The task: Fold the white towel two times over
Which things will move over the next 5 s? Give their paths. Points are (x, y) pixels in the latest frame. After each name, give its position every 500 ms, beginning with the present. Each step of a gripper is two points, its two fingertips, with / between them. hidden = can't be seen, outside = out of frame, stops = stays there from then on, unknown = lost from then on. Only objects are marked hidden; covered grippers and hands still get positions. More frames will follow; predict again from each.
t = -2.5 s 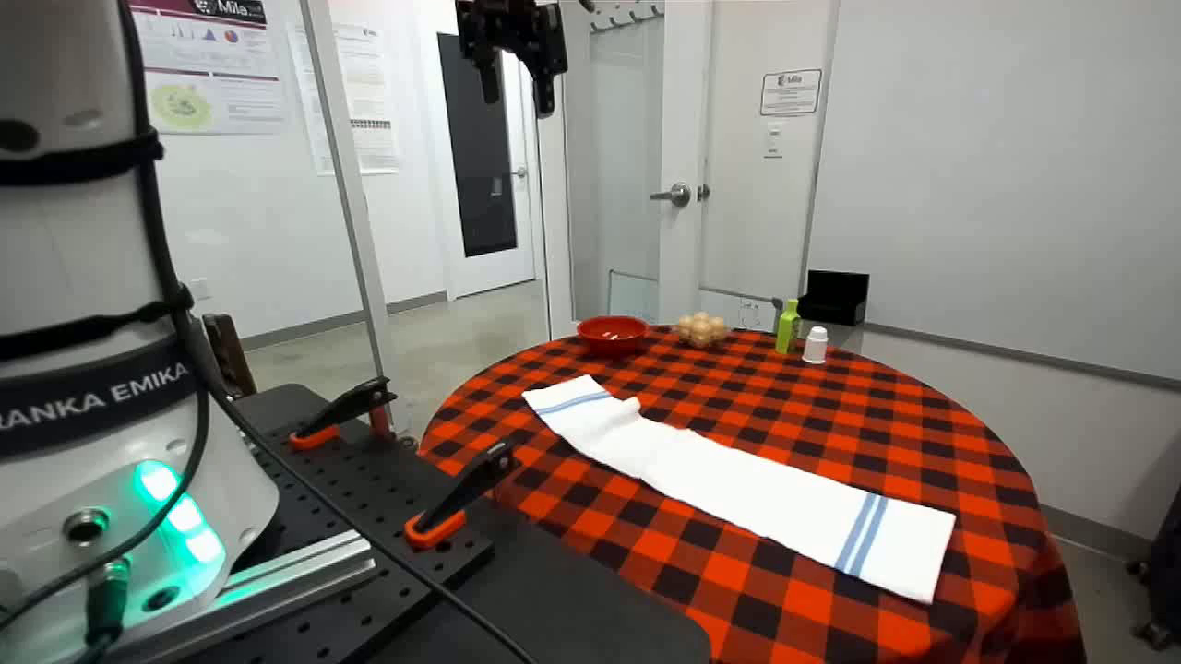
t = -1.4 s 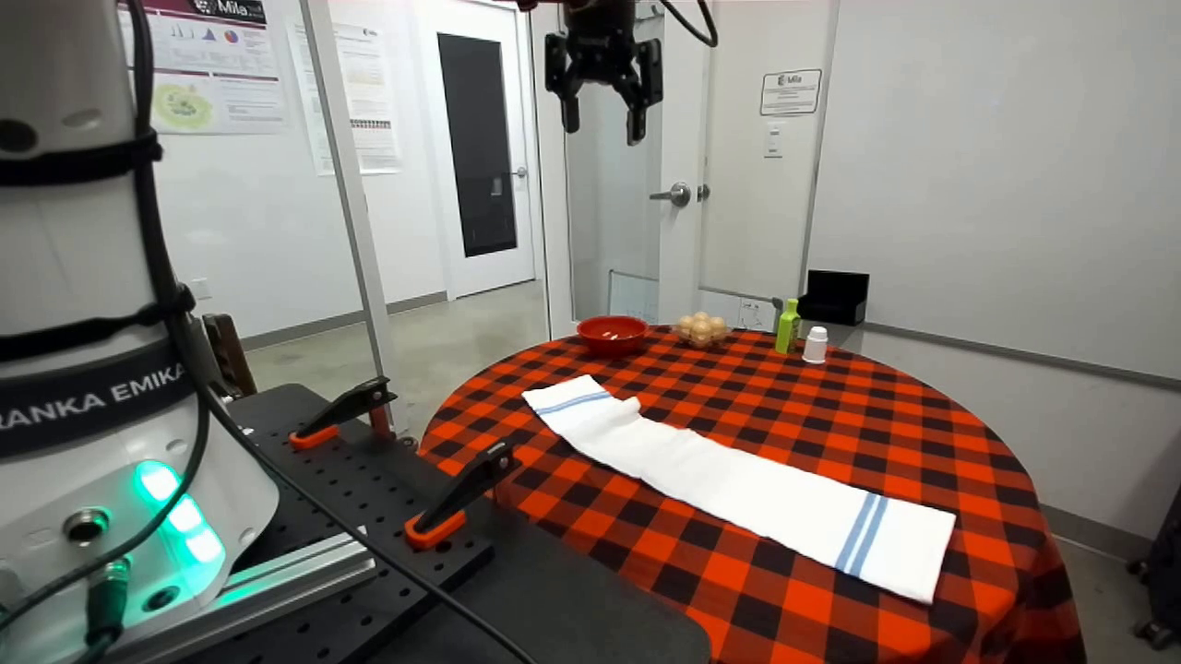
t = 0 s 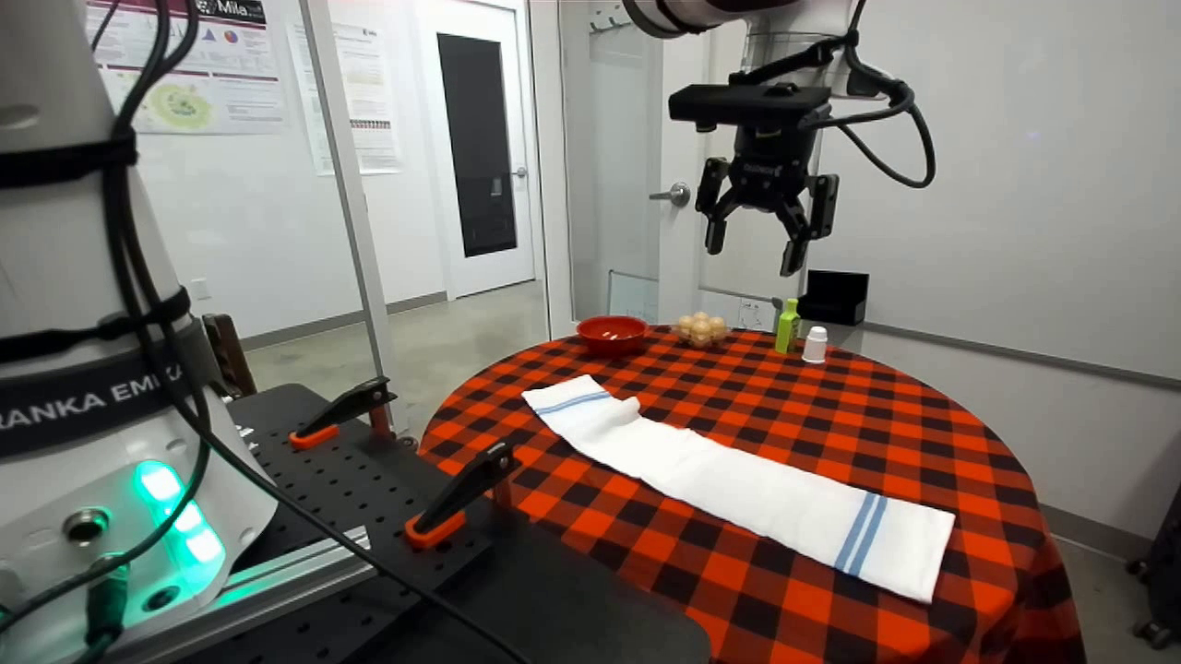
gripper: (788, 276)/(719, 257) (780, 283)/(712, 263) (807, 326)/(737, 301) (883, 387)/(804, 356) (920, 441)/(839, 407) (991, 482)/(900, 446) (1012, 532)/(917, 483) (985, 534)/(897, 481) (968, 553)/(884, 499) (960, 560)/(879, 505) (955, 568)/(876, 514)

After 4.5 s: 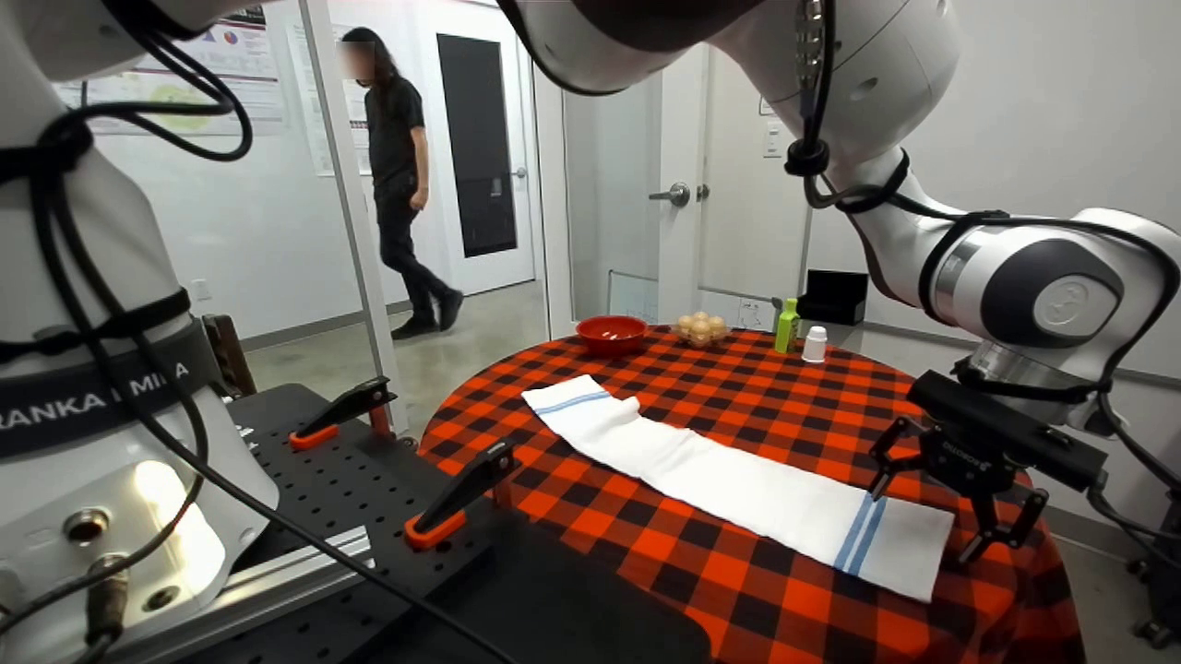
white towel with blue stripes: (742, 485) (742, 485) (740, 484) (745, 480) (773, 475) (812, 471) (864, 469) (871, 467) (827, 465) (804, 456) (782, 440)
gripper: (960, 560)/(878, 506) (954, 568)/(876, 515) (934, 558)/(893, 530) (917, 538)/(913, 535) (962, 505)/(958, 503) (1046, 476)/(1041, 473) (1144, 441)/(1137, 439) (1067, 381)/(1061, 379) (945, 348)/(941, 346) (879, 341)/(876, 340) (816, 311)/(813, 310)

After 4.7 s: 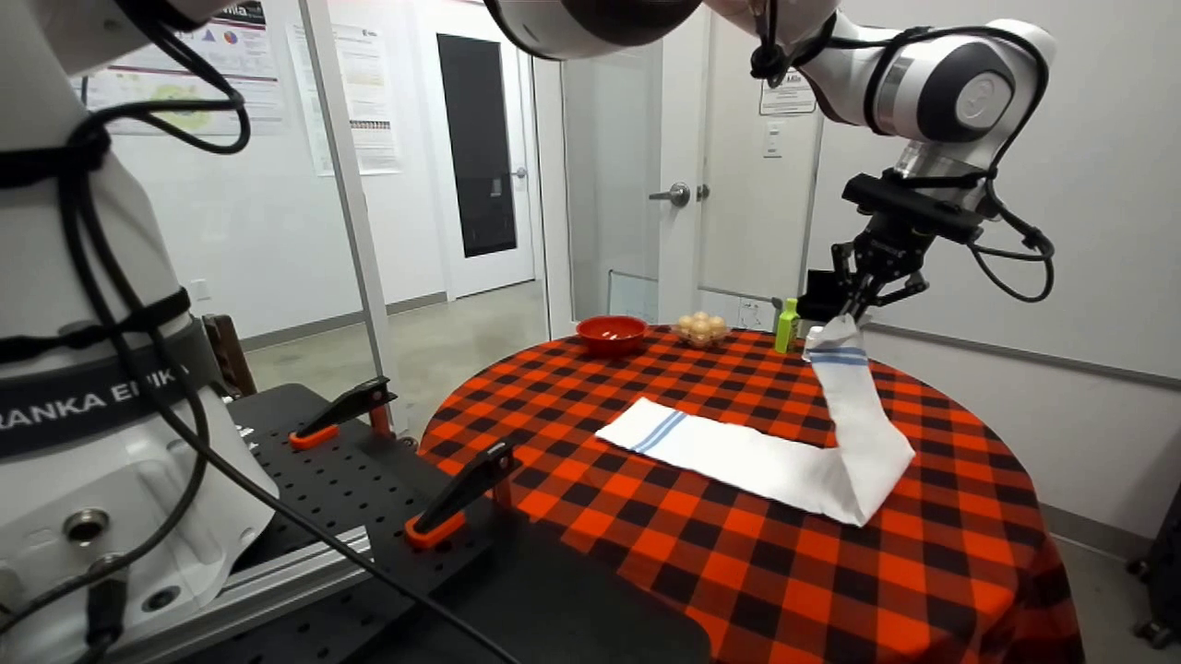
white towel with blue stripes: (795, 448) (771, 433) (763, 425) (756, 418) (749, 411) (773, 415) (789, 414) (801, 410) (810, 406) (790, 410) (769, 416)
gripper: (848, 330)/(845, 329) (800, 305)/(797, 304) (776, 309)/(773, 308) (767, 275)/(764, 273) (781, 256)/(778, 254) (830, 264)/(827, 262) (895, 269)/(893, 267) (939, 250)/(937, 248) (953, 247)/(950, 245) (890, 258)/(888, 256) (810, 274)/(808, 271)

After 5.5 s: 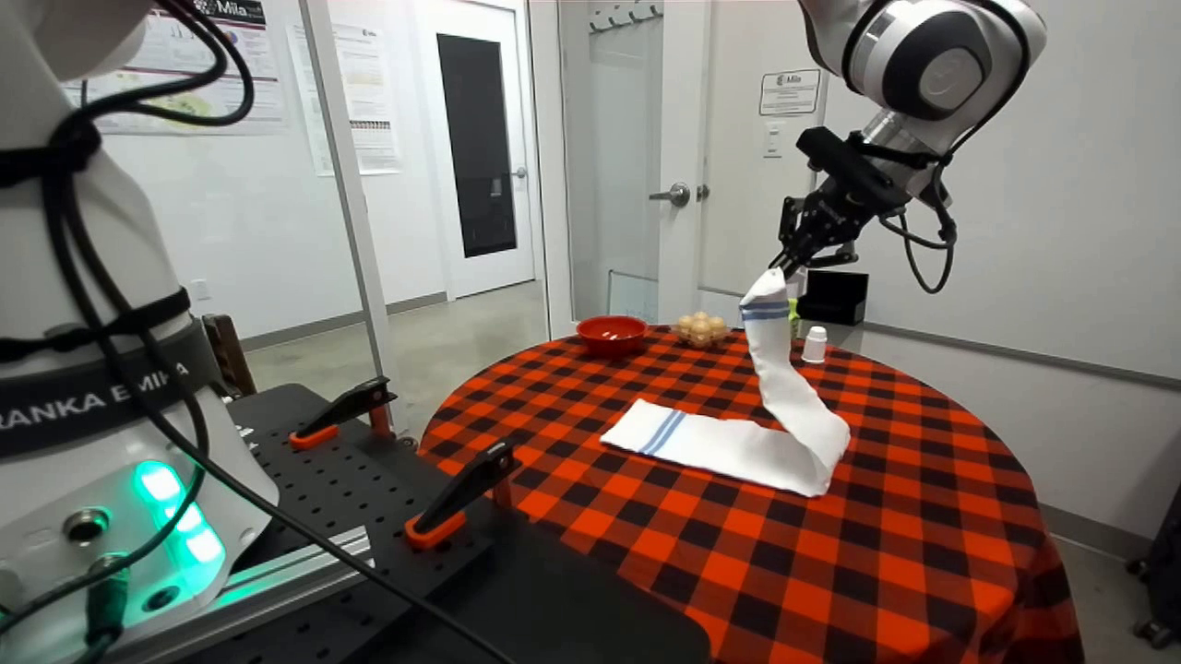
white towel with blue stripes: (757, 422) (747, 430) (737, 437) (725, 437) (720, 431) (719, 430) (716, 430) (713, 433) (710, 437) stops
gripper: (775, 284)/(773, 282) (751, 322)/(749, 320) (720, 361)/(718, 359) (695, 352)/(693, 349) (694, 324)/(692, 322) (695, 321)/(693, 319) (689, 322)/(687, 320) (679, 342)/(677, 340) (663, 363)/(661, 361) (643, 355)/(629, 336) (679, 335)/(646, 295)

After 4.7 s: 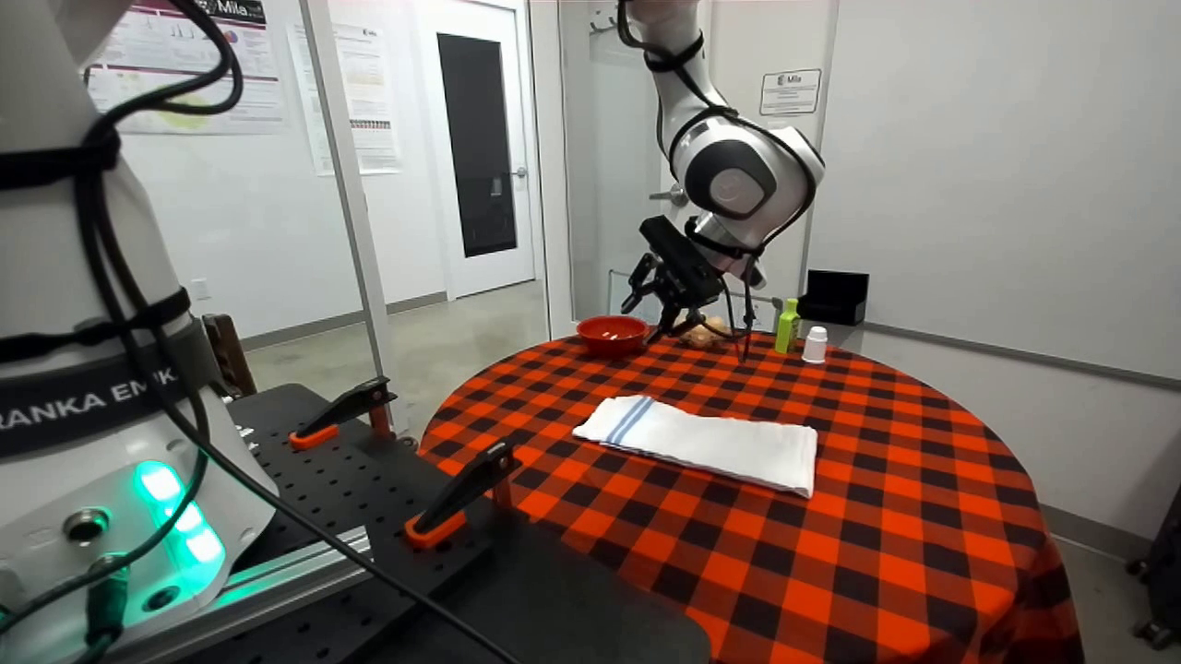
white towel with blue stripes: (703, 443) (703, 443) (703, 443) (703, 443) (703, 443) (703, 443) (703, 443) (703, 442) (703, 441) (740, 444) (811, 442)
gripper: (645, 345)/(625, 318) (707, 341)/(671, 301) (786, 384)/(737, 344) (828, 426)/(773, 384) (845, 466)/(787, 425) (831, 472)/(776, 431) (823, 475)/(769, 433) (808, 477)/(774, 450) (792, 466)/(789, 464) (838, 459)/(836, 458) (914, 434)/(911, 432)

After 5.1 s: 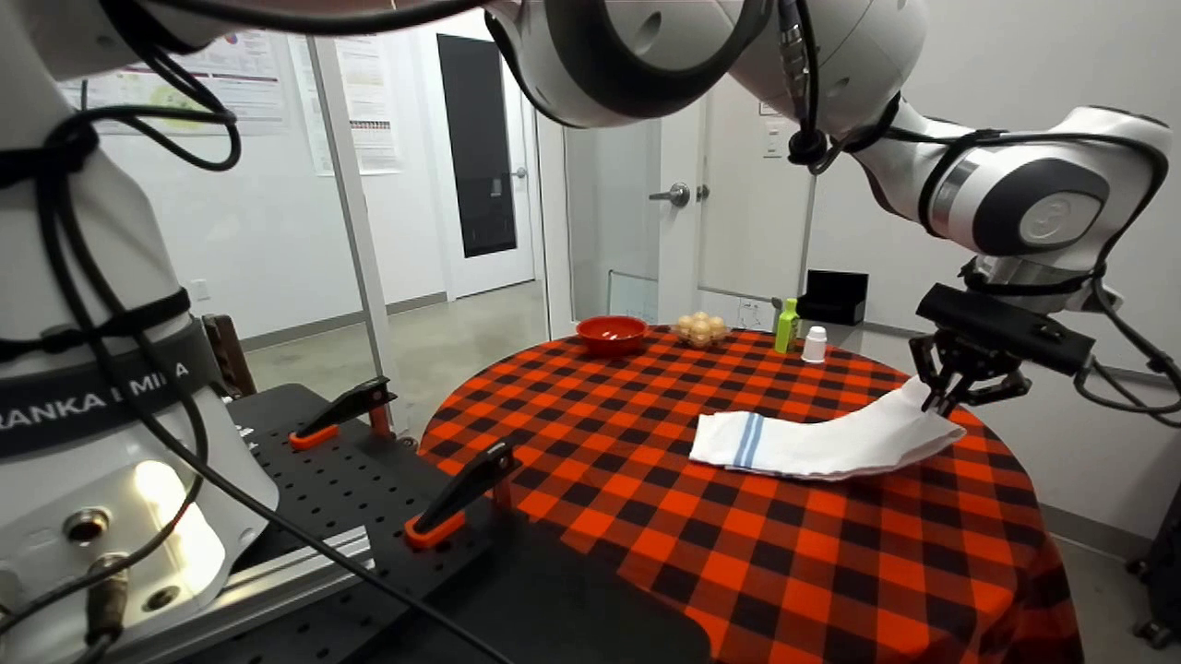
white towel with blue stripes: (830, 441) (823, 443) (795, 441) (787, 437) (782, 435) (769, 429) (752, 427) stops
gripper: (931, 423)/(929, 421) (904, 405)/(901, 403) (816, 393)/(813, 392) (792, 386)/(790, 385) (791, 377)/(789, 375) (762, 367)/(760, 365) (713, 375)/(712, 374) (713, 369)/(711, 367) (715, 382)/(714, 381) (713, 375)/(711, 374) (700, 373)/(695, 369)

